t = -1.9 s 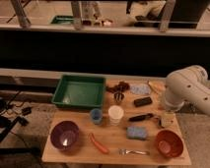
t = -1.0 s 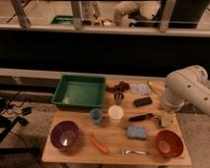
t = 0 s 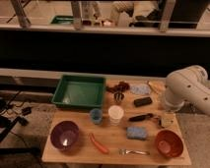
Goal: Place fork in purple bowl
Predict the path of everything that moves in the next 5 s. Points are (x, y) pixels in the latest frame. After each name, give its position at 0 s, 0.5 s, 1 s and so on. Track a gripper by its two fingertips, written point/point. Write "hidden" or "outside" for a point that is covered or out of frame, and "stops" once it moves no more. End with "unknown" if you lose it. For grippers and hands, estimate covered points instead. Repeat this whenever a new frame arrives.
robot's right gripper: (164, 123)/(159, 99) (164, 123)/(159, 99) (164, 123)/(159, 99) (165, 129)/(159, 103) (165, 133)/(158, 106) (162, 144)/(153, 116) (155, 148)/(143, 121) (156, 148)/(144, 121) (153, 158)/(140, 131) (144, 166)/(130, 140) (138, 164)/(125, 138)

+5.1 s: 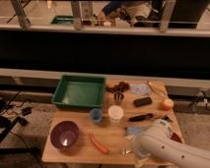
robot's right gripper: (137, 163)/(125, 137) (137, 166)/(126, 140) (138, 166)/(127, 142) (139, 166)/(127, 142) outside/(128, 143) outside/(129, 144) outside/(130, 144) outside/(130, 144) outside/(130, 145) outside/(129, 145) (139, 166)/(130, 148)

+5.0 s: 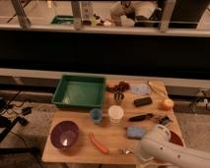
silver metal fork: (134, 152) (134, 153) (134, 153) (134, 154) (135, 155) (135, 155) (135, 155) (136, 150) (133, 144) (117, 146) (101, 149)
robot's right gripper: (139, 166)/(130, 148) (138, 166)/(129, 148) (137, 165)/(128, 147) (135, 161)/(125, 146) (131, 154)/(129, 151) (131, 153)/(130, 151) (132, 153)/(131, 151) (132, 149)/(131, 147) (132, 143)/(130, 141) (116, 147)/(114, 144) (96, 150)/(94, 147)

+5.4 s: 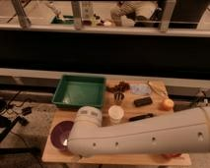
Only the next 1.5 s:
silver metal fork: (87, 151) (83, 148) (79, 144) (75, 141)
robot's right gripper: (87, 150)/(85, 148) (84, 144)/(83, 142) (76, 144)/(74, 142) (74, 139)/(73, 137)

